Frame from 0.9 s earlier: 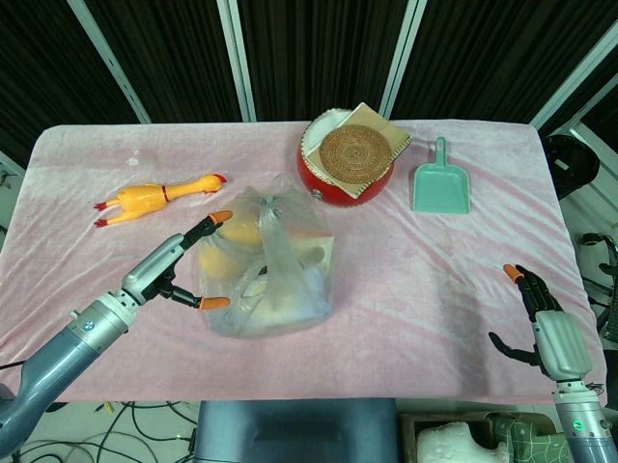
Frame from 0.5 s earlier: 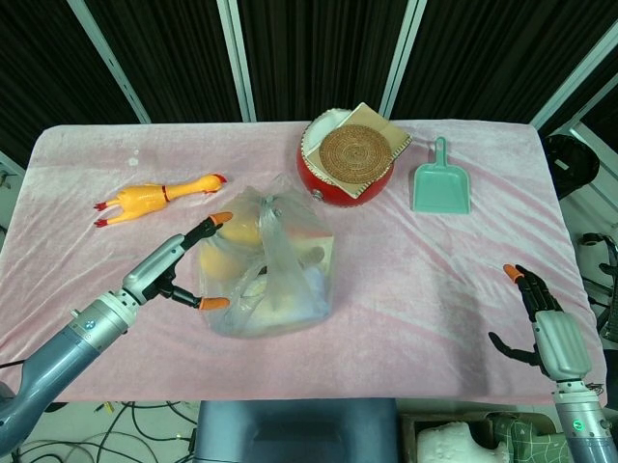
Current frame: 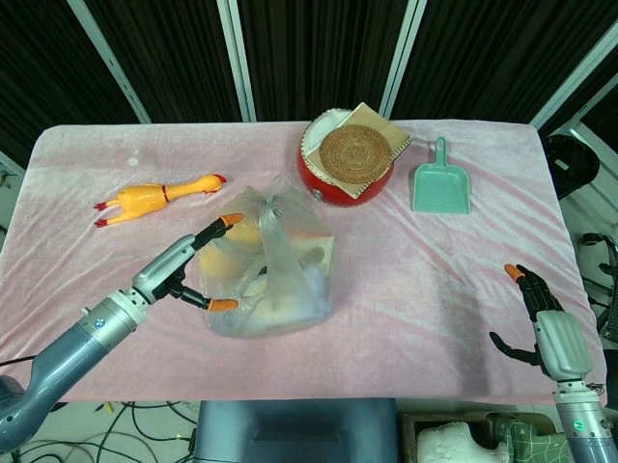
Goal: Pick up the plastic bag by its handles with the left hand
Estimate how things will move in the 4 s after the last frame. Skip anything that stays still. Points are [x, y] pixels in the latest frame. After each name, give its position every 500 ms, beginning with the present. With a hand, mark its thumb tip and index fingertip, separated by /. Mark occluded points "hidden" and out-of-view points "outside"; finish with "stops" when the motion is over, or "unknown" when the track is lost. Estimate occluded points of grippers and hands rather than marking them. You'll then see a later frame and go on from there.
translucent plastic bag with items: [267, 263] [267, 263] [268, 263] [270, 263] [272, 263] [285, 259] [311, 254] [273, 245] [320, 214]
left robot hand: [238, 304]/[242, 216] [263, 299]/[270, 213] [290, 293]/[298, 208] [312, 283]/[318, 196] [319, 272]/[324, 184] [337, 261]/[335, 177] [343, 245]/[335, 197] [339, 207]/[294, 200] [376, 199]/[323, 186]

